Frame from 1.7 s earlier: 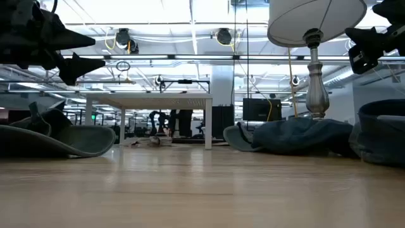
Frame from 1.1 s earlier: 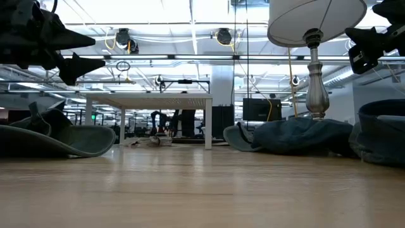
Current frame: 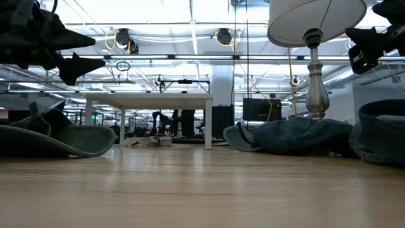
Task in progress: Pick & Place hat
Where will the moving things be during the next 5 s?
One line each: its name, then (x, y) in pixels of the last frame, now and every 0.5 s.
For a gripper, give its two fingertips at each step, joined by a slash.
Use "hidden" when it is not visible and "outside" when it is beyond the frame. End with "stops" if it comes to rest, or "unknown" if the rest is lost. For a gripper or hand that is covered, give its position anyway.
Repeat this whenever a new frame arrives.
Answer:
robot's right gripper: (372, 25)/(346, 45) (372, 25)/(346, 45) (354, 23)/(336, 42) (317, 10)/(310, 23) outside outside outside outside outside outside outside

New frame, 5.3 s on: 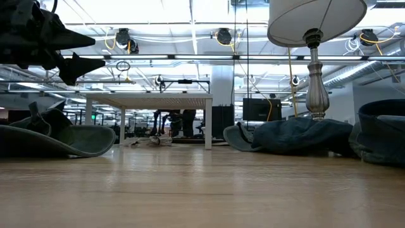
dark blue baseball cap: (389, 133) (389, 133) (388, 135) (386, 138) (389, 81) hidden hidden hidden (211, 1) hidden hidden
robot's left gripper: (106, 63)/(95, 44) (106, 63)/(95, 44) (106, 63)/(95, 44) (106, 63)/(95, 44) (106, 63)/(95, 44) (106, 63)/(95, 44) (106, 63)/(95, 44) (106, 63)/(95, 44) (102, 36)/(84, 8) outside outside

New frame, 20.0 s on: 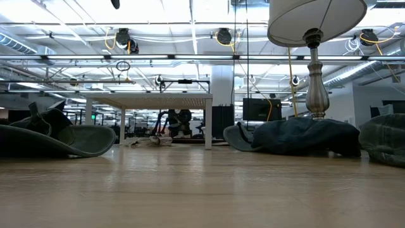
dark blue baseball cap: (115, 3) hidden (112, 5) (100, 13) (129, 34) (140, 47) (150, 59) (165, 67) (180, 75) (192, 82) (190, 85)
robot's left gripper: outside outside outside outside (131, 0)/(130, 1) (140, 28)/(140, 28) (155, 39)/(156, 38) (171, 37)/(172, 36) (180, 48)/(181, 47) (182, 60)/(184, 59) (173, 66)/(174, 66)

